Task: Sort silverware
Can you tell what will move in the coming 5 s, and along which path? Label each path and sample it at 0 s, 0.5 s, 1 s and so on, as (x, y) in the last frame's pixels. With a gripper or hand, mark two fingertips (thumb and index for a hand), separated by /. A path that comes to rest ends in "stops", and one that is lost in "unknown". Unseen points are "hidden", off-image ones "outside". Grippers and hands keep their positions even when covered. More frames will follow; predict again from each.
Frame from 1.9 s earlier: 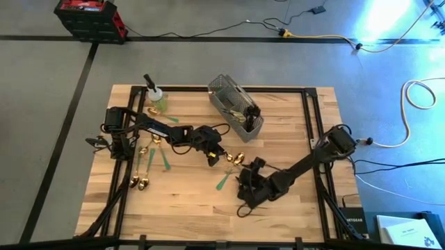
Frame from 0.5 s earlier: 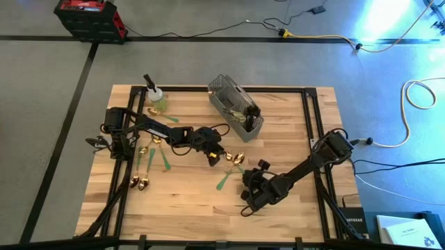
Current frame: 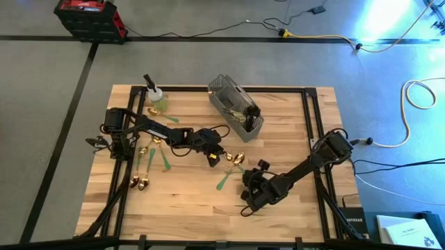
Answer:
gold spoon with green handle: (236, 165) (236, 165) (236, 165) (237, 166) (237, 166) (237, 167) (237, 167) (237, 167) (235, 164) (217, 136) (207, 108)
robot's left gripper: (223, 150)/(224, 152) (224, 148)/(224, 150) (224, 151)/(224, 153) (226, 153)/(227, 155) (226, 150)/(228, 153) (224, 153)/(226, 161) (225, 157)/(227, 162) (227, 160)/(227, 161) (224, 155)/(224, 155) (203, 130)/(203, 130) (188, 94)/(188, 94)
robot's right gripper: (244, 175)/(246, 172) (244, 175)/(246, 172) (244, 175)/(246, 172) (244, 175)/(245, 172) (244, 175)/(245, 172) (244, 175)/(245, 172) (244, 175)/(245, 172) (244, 175)/(245, 172) (239, 178)/(240, 175) (235, 185)/(236, 182) (235, 185)/(236, 182)

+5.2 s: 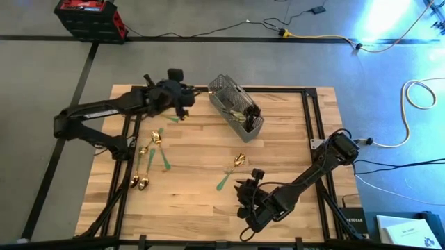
gold spoon with green handle: (207, 97) (217, 97) stops
human hand: outside (160, 248)/(144, 246) (166, 240)/(156, 240) (163, 243)/(148, 246) outside outside outside outside outside outside outside
robot's left gripper: (193, 87)/(193, 87) (202, 74)/(202, 74) (205, 77)/(205, 78) (203, 72)/(203, 80) (198, 68)/(200, 78) (184, 92)/(187, 103) (186, 130)/(186, 140) (182, 148)/(182, 157) (167, 150)/(167, 159) (157, 157)/(158, 165) (158, 156)/(156, 164)

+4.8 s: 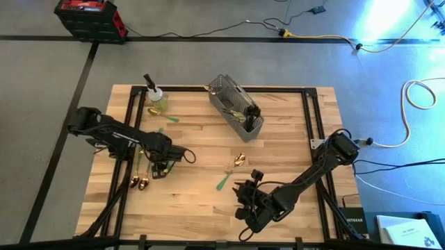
gold spoon with green handle: (161, 150) (161, 150) (161, 150) (161, 150) (163, 149) (165, 148) (177, 146) (182, 143) (182, 138) (182, 129) (178, 124)
robot's left gripper: (158, 159)/(158, 167) (166, 149)/(161, 156) (163, 143)/(159, 148) (160, 142)/(156, 148) (158, 145)/(158, 146) (164, 144)/(164, 144) (176, 142)/(176, 142) (179, 136)/(179, 136) (181, 131)/(181, 131) (179, 122)/(179, 122) (178, 120)/(178, 120)
robot's right gripper: (233, 187)/(235, 184) (233, 188)/(235, 184) (233, 188)/(235, 184) (233, 188)/(235, 184) (233, 188)/(235, 184) (234, 192)/(236, 189) (236, 198)/(237, 194) stops

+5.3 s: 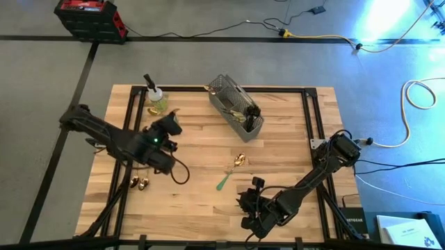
gold spoon with green handle: (175, 122) hidden (216, 166) (218, 172) stops
robot's left gripper: (174, 113)/(174, 113) (185, 113)/(185, 113) (189, 108)/(189, 108) (188, 127)/(188, 127) (188, 159)/(188, 159) (184, 160)/(184, 160) (191, 172)/(191, 172) (206, 179)/(206, 179) (204, 178)/(204, 178) (203, 178)/(203, 178) (200, 181)/(200, 181)
robot's right gripper: (237, 199)/(238, 195) (237, 198)/(238, 194) (237, 198)/(238, 194) (235, 181)/(237, 178) (231, 171)/(235, 165) (216, 168)/(222, 158) (217, 153)/(223, 145) (226, 156)/(232, 148) (223, 155)/(224, 154) (223, 154)/(223, 154) (228, 159)/(228, 159)

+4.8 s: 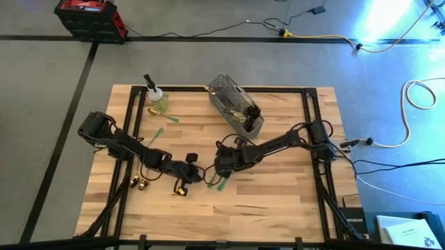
robot's left gripper: (202, 180)/(202, 180) (201, 176)/(201, 179) (200, 175)/(200, 182) (198, 164)/(199, 171) (201, 172)/(202, 176) (204, 178)/(207, 182) (205, 177)/(208, 181) (206, 181)/(207, 183) (208, 179)/(209, 181) (207, 178)/(207, 179) (207, 177)/(207, 177)
robot's right gripper: (226, 155)/(226, 155) (228, 161)/(228, 161) (230, 163)/(230, 163) (231, 165)/(231, 165) (230, 165)/(230, 165) (231, 165)/(231, 165) (231, 165)/(231, 165) (231, 165)/(231, 165) (231, 165)/(231, 165) (231, 165)/(231, 165) (229, 170)/(231, 166)

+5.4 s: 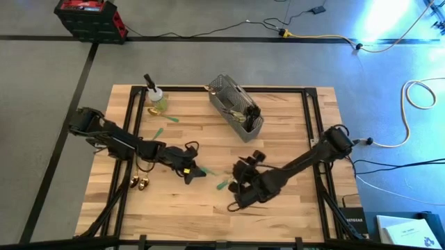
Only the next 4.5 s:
gold spoon with green handle: (219, 175) (185, 186) (177, 181) stops
robot's left gripper: (206, 175)/(206, 175) (198, 163)/(198, 163) (195, 164)/(195, 164) (202, 171)/(202, 171) (216, 177)/(216, 177) (218, 177)/(218, 177) (217, 177)/(217, 177) (217, 177)/(217, 177) (217, 177)/(217, 177) (215, 172)/(215, 172)
robot's right gripper: (234, 165)/(239, 159) (246, 170)/(252, 164) (247, 167)/(252, 162) (262, 162)/(268, 159) (261, 169)/(265, 166) (255, 160)/(259, 157) (252, 163)/(255, 161) (248, 165)/(251, 162) (249, 163)/(251, 161) (246, 162)/(246, 161)

